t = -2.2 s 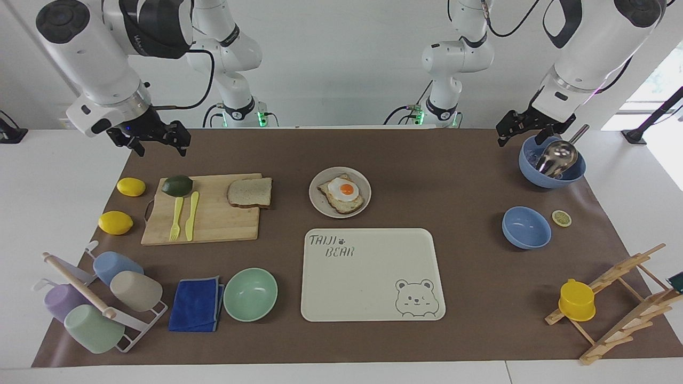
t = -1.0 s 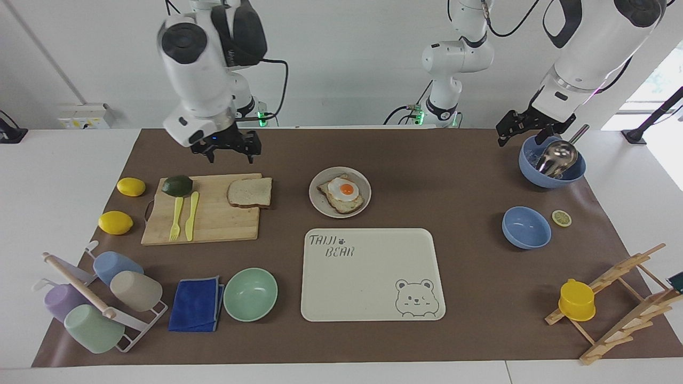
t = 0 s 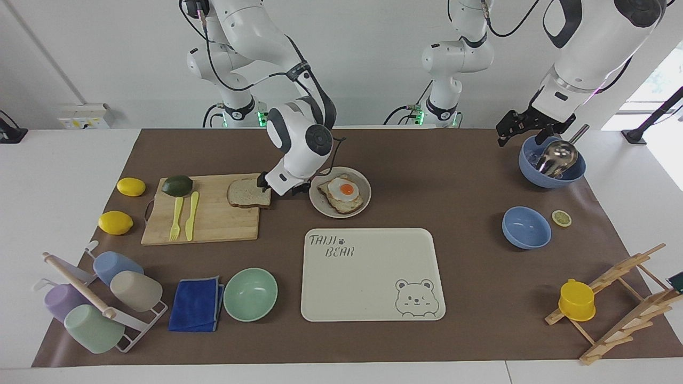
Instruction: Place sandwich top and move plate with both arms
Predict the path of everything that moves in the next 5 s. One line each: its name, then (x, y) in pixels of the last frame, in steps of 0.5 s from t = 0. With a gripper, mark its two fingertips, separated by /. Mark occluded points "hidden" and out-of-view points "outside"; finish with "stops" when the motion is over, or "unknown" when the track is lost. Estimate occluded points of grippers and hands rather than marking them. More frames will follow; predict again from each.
bread slice: (250, 192) (250, 192) (248, 192) (251, 193) (282, 191) (320, 186) (332, 183) (338, 182) (340, 189) stops
robot's right gripper: (264, 190)/(291, 194) (248, 190)/(274, 194) (249, 189)/(271, 193) (256, 191)/(263, 192) (291, 184)/(294, 184) (331, 178)/(334, 178) (341, 177)/(344, 177) (348, 172)/(351, 172) (352, 184)/(358, 184) (336, 193)/(363, 191) (227, 175)/(263, 175)

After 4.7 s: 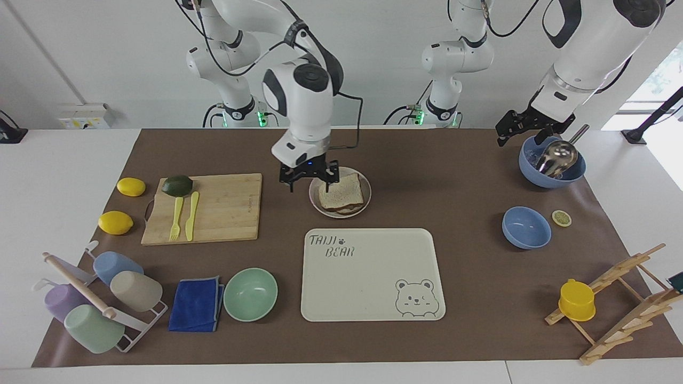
bread slice: (340, 192) (340, 192) (340, 192) (340, 192) (340, 192) (340, 192) (340, 192) (339, 192) (336, 191) (356, 208) (371, 252)
round plate with egg toast: (339, 192) (339, 192) (339, 192) (339, 192) (339, 192) (339, 192) (339, 192) (339, 191) (339, 190) (358, 206) (371, 249)
robot's left gripper: (503, 143)/(537, 142) (502, 143)/(536, 142) (493, 148)/(526, 147) (430, 169)/(460, 169) (376, 178)/(402, 179) (362, 177)/(384, 178) (360, 182)/(375, 183) (362, 186)/(370, 186) (365, 186)/(366, 186) (387, 198)/(388, 198) (400, 237)/(401, 237)
robot's right gripper: (293, 190)/(325, 190) (194, 159)/(231, 158) (160, 156)/(197, 155) (151, 149)/(188, 149) stops

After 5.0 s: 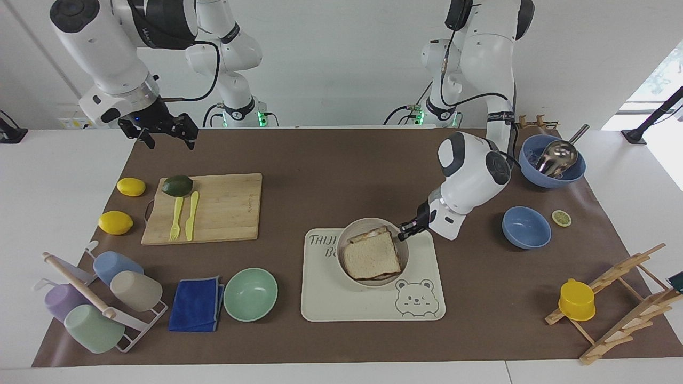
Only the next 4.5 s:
robot's left gripper: (401, 239)/(402, 239) (405, 251)/(406, 251) (401, 252)/(410, 251) (431, 237)/(456, 233) (476, 201)/(505, 197) (490, 149)/(523, 147) (487, 142)/(520, 141) stops

